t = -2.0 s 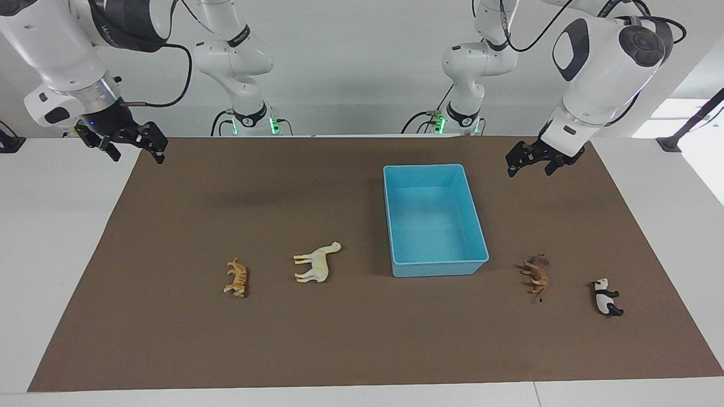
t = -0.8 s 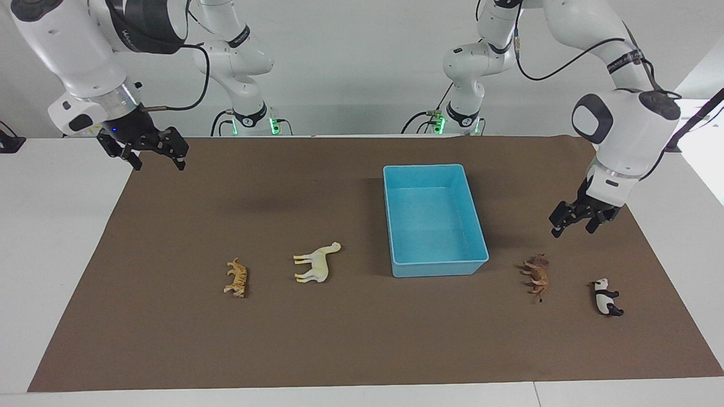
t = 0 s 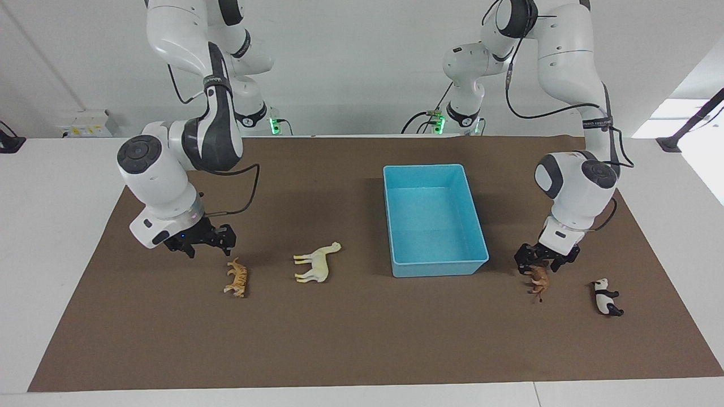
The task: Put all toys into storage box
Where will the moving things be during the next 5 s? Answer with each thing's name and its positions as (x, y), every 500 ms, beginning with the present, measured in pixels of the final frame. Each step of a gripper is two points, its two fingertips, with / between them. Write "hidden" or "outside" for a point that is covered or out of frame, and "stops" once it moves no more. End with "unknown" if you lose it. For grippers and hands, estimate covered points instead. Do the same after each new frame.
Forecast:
orange toy tiger: (238, 278) (238, 278) (238, 278) (238, 279) (238, 281) (242, 280) (303, 250) (422, 225) (442, 237) (445, 249) (445, 249)
brown toy lion: (536, 276) (535, 276) (527, 261) (465, 232) (405, 220) stops
toy panda: (606, 297) (606, 297) (606, 297) (606, 297) (606, 297) (606, 297) (606, 297) (606, 297) (614, 298) (622, 300) (623, 301)
robot's left gripper: (523, 272)/(553, 270) (527, 275)/(544, 272) (540, 259)/(549, 256) (447, 223)/(459, 220) (488, 222)/(520, 214) (609, 257)/(645, 248) (602, 287)/(633, 279) (586, 285)/(617, 279) (586, 284)/(604, 280) (603, 282)/(604, 282) (611, 282)/(613, 281)
robot's right gripper: (194, 256)/(227, 254) (210, 274)/(245, 271) (214, 279)/(249, 275) (219, 283)/(253, 279) (230, 284)/(248, 284) (243, 277)/(255, 277) (300, 247)/(314, 247) (418, 229)/(432, 227) (425, 226)/(455, 225) (351, 248)/(388, 252) (305, 266)/(340, 268)

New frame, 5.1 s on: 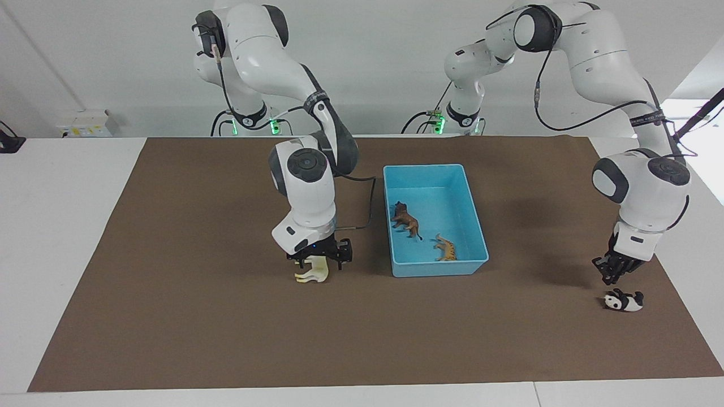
cream toy horse: (317, 263) (317, 263) (317, 264) (316, 263) (308, 256) (282, 246) (281, 244) (287, 242) (330, 232) (419, 216) (447, 229)
toy panda: (623, 301) (623, 301) (623, 301) (624, 300) (622, 295) (600, 274) (534, 245) (433, 222) (430, 232) stops
robot's left gripper: (610, 283)/(615, 282) (625, 303)/(643, 287) (633, 312)/(636, 287) (621, 313)/(625, 288) (624, 309)/(626, 296) (598, 287)/(603, 273) (490, 230)/(500, 220) (431, 223)/(448, 208) (523, 165)/(552, 154) (530, 156)/(566, 154) (525, 156)/(561, 155)
robot's right gripper: (303, 266)/(338, 268) (297, 267)/(330, 268) (300, 269)/(332, 269) (310, 272)/(324, 272) (304, 261)/(320, 261) (276, 249)/(292, 251) (275, 247)/(292, 248) (275, 247)/(292, 248) (317, 240)/(334, 239) (434, 219)/(450, 216) (448, 223)/(468, 218)

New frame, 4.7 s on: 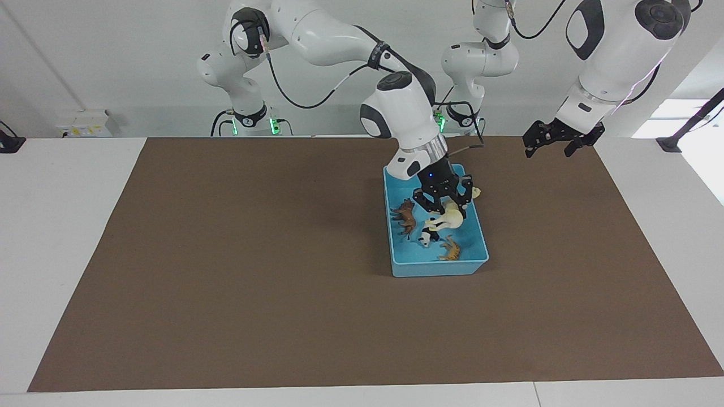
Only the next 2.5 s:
cream toy horse: (451, 213) (443, 243) stops
robot's left gripper: (529, 154)/(565, 153) (522, 157)/(558, 157) (522, 160)/(557, 160) (519, 163)/(554, 163) stops
robot's right gripper: (450, 222)/(465, 219) (438, 223)/(470, 217) (357, 210)/(398, 209) (196, 243)/(242, 244) (136, 216)/(179, 218) (106, 154)/(147, 153)

